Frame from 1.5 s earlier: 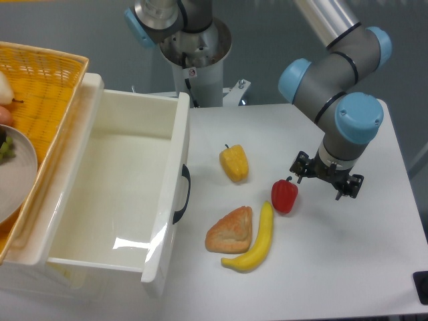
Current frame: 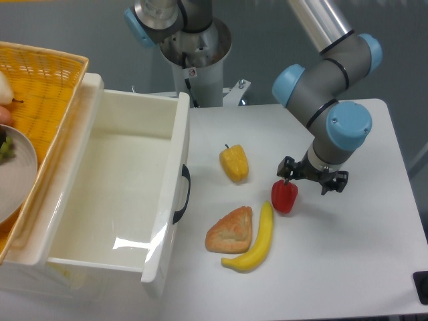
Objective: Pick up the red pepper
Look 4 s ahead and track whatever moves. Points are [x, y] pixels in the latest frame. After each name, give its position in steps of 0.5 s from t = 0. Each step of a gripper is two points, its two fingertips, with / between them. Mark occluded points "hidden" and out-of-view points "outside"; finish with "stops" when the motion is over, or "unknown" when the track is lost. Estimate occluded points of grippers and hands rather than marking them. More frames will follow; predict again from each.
red pepper: [284, 196] [284, 196] [284, 196] [284, 196] [284, 196] [284, 198] [296, 199] [309, 199] [318, 200]
gripper: [322, 191]/[288, 182] [306, 196]/[272, 189] [303, 195]/[270, 187] [305, 199]/[271, 191] [300, 198]/[272, 191] [291, 198]/[278, 196] [303, 202]/[296, 201] [319, 200]/[313, 198] [324, 199]/[318, 196]

